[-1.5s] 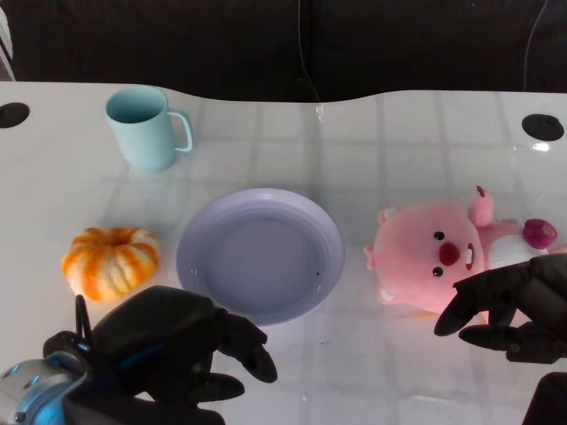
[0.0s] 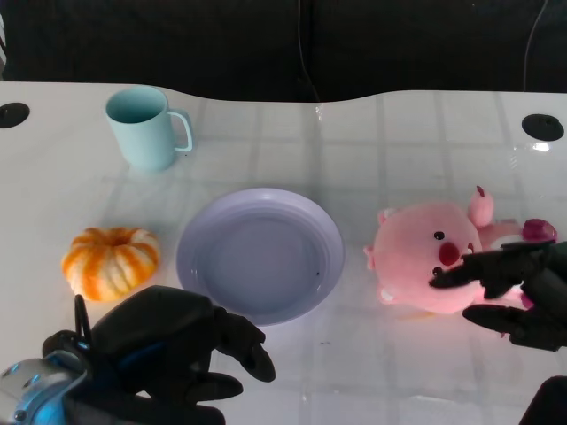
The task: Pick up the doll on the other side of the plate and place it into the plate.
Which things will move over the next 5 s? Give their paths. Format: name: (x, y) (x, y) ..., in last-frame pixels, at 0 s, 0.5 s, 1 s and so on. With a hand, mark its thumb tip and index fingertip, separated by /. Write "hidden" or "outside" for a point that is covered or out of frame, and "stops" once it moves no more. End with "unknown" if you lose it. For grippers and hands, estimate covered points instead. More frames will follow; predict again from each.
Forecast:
pink plush doll: (471, 259) (471, 259) (471, 259) (471, 256) (469, 244) (463, 240) (458, 234) (411, 198) (305, 196) (243, 222) (242, 223)
purple plate: (260, 256) (260, 256) (260, 256) (260, 256) (260, 256) (260, 256) (260, 256) (260, 256) (257, 251) (246, 233) (246, 233)
left robot hand: (239, 388)/(270, 377) (239, 388)/(270, 377) (239, 388)/(270, 377) (238, 389)/(270, 378) (240, 396)/(271, 385) (242, 407)/(273, 395) (239, 410)/(271, 398) (243, 414)/(276, 404) (255, 421)/(287, 411) (263, 423)/(296, 414) (263, 420)/(296, 410)
right robot hand: (465, 313)/(431, 283) (479, 305)/(453, 259) (494, 297)/(474, 235) (502, 285)/(488, 217) (488, 263)/(478, 220) (480, 256)/(473, 215) (472, 252)/(469, 209) (426, 229)/(427, 177) (330, 218)/(329, 176) (282, 216)/(277, 187) (295, 216)/(272, 162)

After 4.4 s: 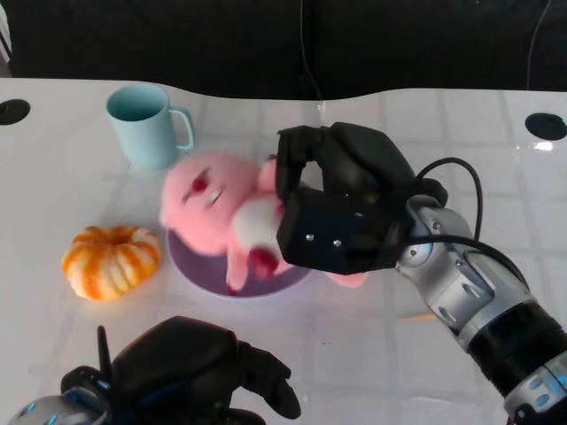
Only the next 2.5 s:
left robot hand: (263, 423)/(296, 414) (263, 421)/(296, 412) (263, 416)/(295, 405) (260, 412)/(292, 401) (253, 411)/(284, 400) (245, 409)/(276, 399)
right robot hand: (283, 218)/(283, 195) (277, 209)/(255, 154) (368, 243)/(340, 194) (431, 277)/(402, 240) (451, 309)/(427, 294) (471, 341)/(452, 348)

